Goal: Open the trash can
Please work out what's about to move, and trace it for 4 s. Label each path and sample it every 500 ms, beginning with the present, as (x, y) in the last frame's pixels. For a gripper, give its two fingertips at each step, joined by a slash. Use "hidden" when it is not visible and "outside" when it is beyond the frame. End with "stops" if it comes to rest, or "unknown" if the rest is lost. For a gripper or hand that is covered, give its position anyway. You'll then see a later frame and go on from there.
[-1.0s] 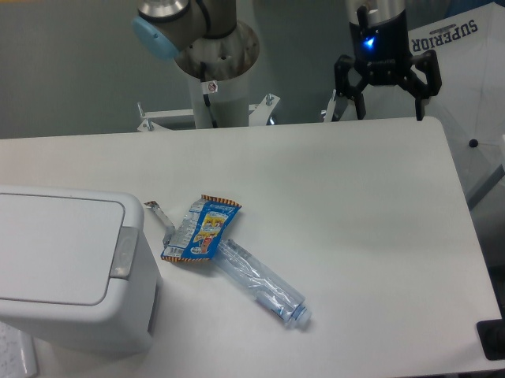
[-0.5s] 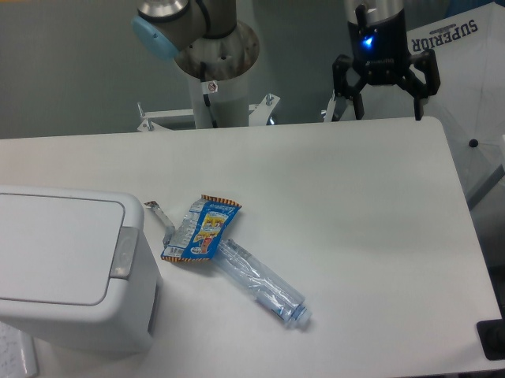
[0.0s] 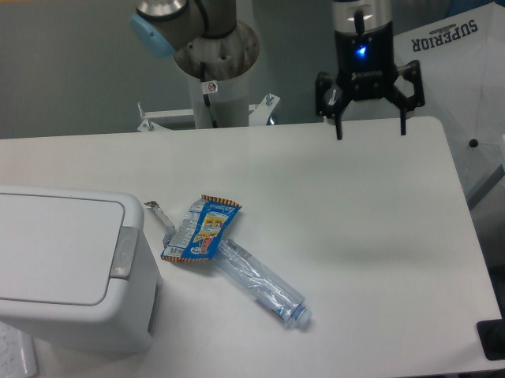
white trash can lid: (54, 249) (54, 249) (54, 249) (54, 249) (54, 249) (54, 249) (54, 249) (3, 178) hidden
gripper: (400, 131)/(342, 137) (343, 172)/(285, 179) (282, 203)/(225, 211) (243, 231)/(182, 236) (215, 243)/(152, 244) (197, 249)/(134, 249) (195, 254)/(132, 254) (195, 257)/(134, 258) (211, 253)/(145, 253)

